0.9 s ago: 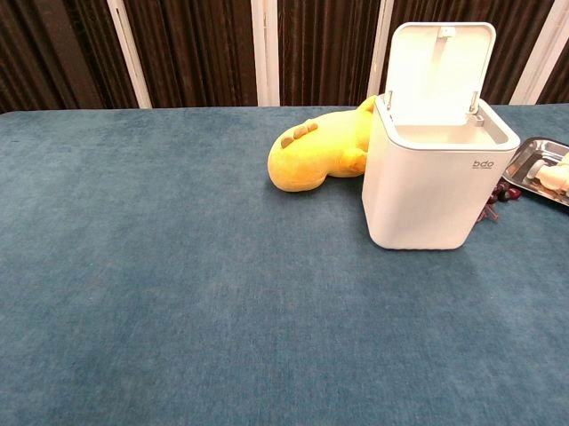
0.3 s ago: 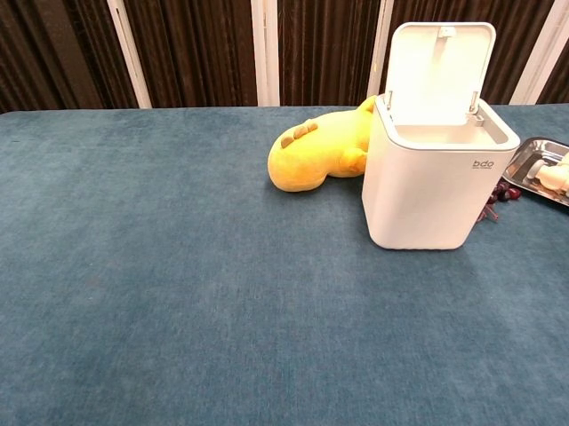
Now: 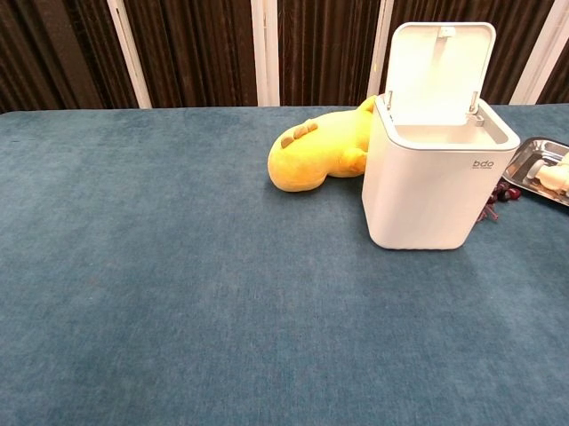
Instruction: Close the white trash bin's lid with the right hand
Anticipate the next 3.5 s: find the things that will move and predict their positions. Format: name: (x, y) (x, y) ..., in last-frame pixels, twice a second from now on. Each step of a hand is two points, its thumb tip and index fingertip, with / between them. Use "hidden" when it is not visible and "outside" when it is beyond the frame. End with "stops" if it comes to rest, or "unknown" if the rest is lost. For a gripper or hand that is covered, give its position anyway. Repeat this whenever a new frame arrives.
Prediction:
white trash bin lid: (438, 74) (438, 74) (438, 74) (441, 73) (446, 83) (448, 97) (445, 111) (444, 120)
black robot hand: outside (555, 28)/(565, 4) (495, 40)/(480, 3) (478, 50)/(461, 18) (495, 87)/(465, 48) (517, 126)/(473, 82) (519, 159)/(473, 114) (520, 179)/(473, 134)

